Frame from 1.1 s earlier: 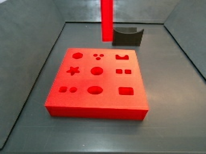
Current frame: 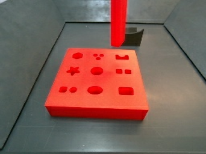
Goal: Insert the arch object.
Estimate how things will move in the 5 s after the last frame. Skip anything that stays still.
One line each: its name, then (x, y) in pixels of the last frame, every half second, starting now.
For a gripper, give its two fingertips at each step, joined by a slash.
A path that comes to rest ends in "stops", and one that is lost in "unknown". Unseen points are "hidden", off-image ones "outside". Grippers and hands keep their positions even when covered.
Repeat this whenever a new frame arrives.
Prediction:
red arch peg: (118, 20) (121, 21) (123, 25) (125, 27) (126, 28) (127, 28) (127, 30) (124, 34) (122, 35) (123, 39) (126, 45)
robot gripper: outside outside (129, 6)/(121, 4) (129, 12)/(124, 9) (130, 14)/(126, 10) (130, 15)/(128, 12) (129, 19)/(128, 15) (126, 24)/(125, 20) (124, 26)/(123, 23) (125, 32)/(124, 29) (127, 40)/(127, 36)

